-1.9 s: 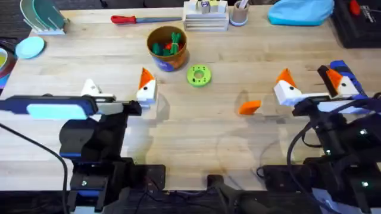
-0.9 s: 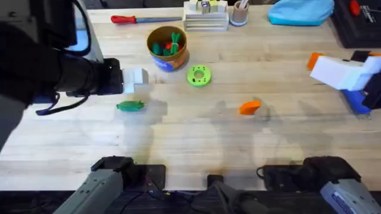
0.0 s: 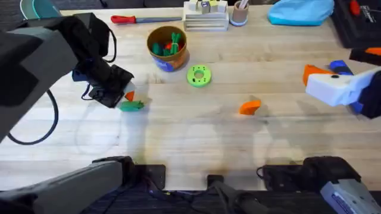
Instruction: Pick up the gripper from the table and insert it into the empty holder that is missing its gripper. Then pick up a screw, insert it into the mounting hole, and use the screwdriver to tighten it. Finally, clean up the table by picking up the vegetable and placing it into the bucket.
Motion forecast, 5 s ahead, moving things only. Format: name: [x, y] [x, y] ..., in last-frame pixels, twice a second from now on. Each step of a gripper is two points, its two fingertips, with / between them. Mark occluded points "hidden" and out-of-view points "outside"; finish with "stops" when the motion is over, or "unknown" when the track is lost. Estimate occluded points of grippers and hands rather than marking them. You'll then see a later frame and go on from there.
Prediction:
left gripper: [96, 93]/[130, 101] [111, 66]/[160, 67] [125, 40]/[190, 33] [135, 18]/[211, 8] [139, 4]/[217, 21] [141, 42]/[209, 67] [133, 59]/[197, 78] [142, 69]/[198, 91] [152, 76]/[202, 100] [153, 76]/[203, 102] [166, 83]/[210, 119]
right gripper: [305, 68]/[350, 55] [305, 68]/[349, 57] [305, 68]/[347, 60] [305, 68]/[346, 61] [305, 68]/[346, 61] [305, 68]/[346, 61] [305, 68]/[346, 61] [305, 68]/[346, 61] [305, 68]/[346, 61] [305, 68]/[346, 61] [302, 68]/[343, 61]

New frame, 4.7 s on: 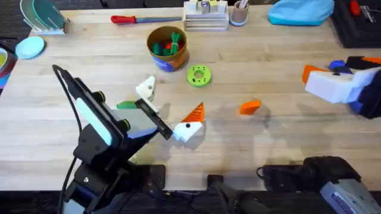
orange gripper finger: [250, 108] [250, 108] [250, 108] [250, 108] [250, 107] [249, 107] [214, 96] [191, 92] [188, 98] [184, 100] [180, 98]
left gripper: [154, 77]/[203, 102] [175, 87]/[215, 130] [177, 89]/[216, 132] [179, 91]/[217, 135] [179, 91]/[217, 135] [179, 91]/[217, 135] [179, 91]/[217, 135] [178, 91]/[217, 134] [176, 90]/[216, 131] [173, 88]/[214, 127] [172, 87]/[213, 124]
right gripper: [305, 68]/[346, 61] [300, 69]/[341, 61] [271, 91]/[296, 77] [242, 113]/[251, 93] [245, 113]/[252, 98] [245, 111]/[248, 105] [209, 97]/[212, 98] [188, 90]/[191, 96] [190, 94]/[194, 101] [190, 95]/[194, 102] [184, 92]/[188, 100]

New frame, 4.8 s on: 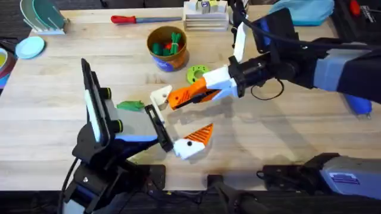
left gripper: [171, 86]/[213, 123] [173, 88]/[214, 124] [171, 87]/[213, 122] [184, 92]/[214, 126] [196, 97]/[215, 129] [198, 97]/[215, 130] stops
right gripper: [188, 92]/[192, 99] [178, 93]/[182, 100] [177, 92]/[180, 99] [176, 90]/[185, 96] [176, 88]/[189, 93] [185, 65]/[197, 75] [193, 57]/[200, 65] [193, 72]/[198, 72] [192, 78]/[196, 76] [191, 80]/[196, 77] [194, 77]/[197, 75]

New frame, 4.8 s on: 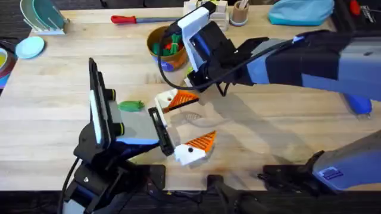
right gripper: [192, 81]/[195, 78] [197, 73]/[200, 70] [201, 64]/[204, 62] [191, 75]/[194, 72] [180, 86]/[183, 83] [168, 98]/[172, 95] stops

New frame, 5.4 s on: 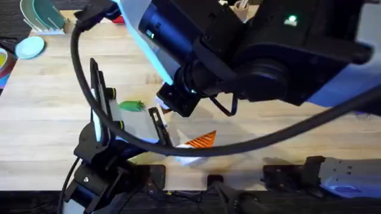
orange gripper finger: [181, 100] hidden [181, 100] [181, 100] [185, 107] [184, 107] [181, 103] [179, 101] [178, 99] stops
small black screw: hidden hidden [169, 99] [169, 99] [172, 107] [172, 109] [169, 105] [167, 104] [166, 103] stops
left gripper: [199, 98]/[216, 130] [199, 98]/[216, 130] [198, 98]/[216, 131] [198, 98]/[216, 131] [202, 104]/[209, 119] [201, 103]/[201, 105] [197, 98]/[198, 100] [195, 95]/[196, 97] [193, 94]/[195, 95] stops
right gripper: [167, 100]/[171, 97] [165, 101]/[180, 87] [192, 84]/[214, 69] [246, 96]/[271, 76] [258, 119]/[279, 91] [258, 119]/[279, 88] [277, 94]/[295, 73] [308, 79]/[321, 65] [331, 78]/[344, 67] [334, 82]/[350, 73] [337, 81]/[349, 75]

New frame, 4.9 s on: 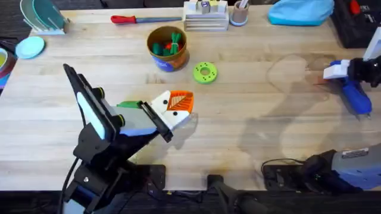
blue electric screwdriver: [351, 88] hidden hidden hidden hidden hidden [193, 24] [170, 39] [169, 40] [166, 43] [163, 44]
right gripper: [337, 81]/[349, 75] outside outside outside outside outside [189, 5]/[203, 3] [158, 19]/[176, 10] [157, 20]/[175, 12] [154, 27]/[170, 19] [151, 30]/[168, 21]

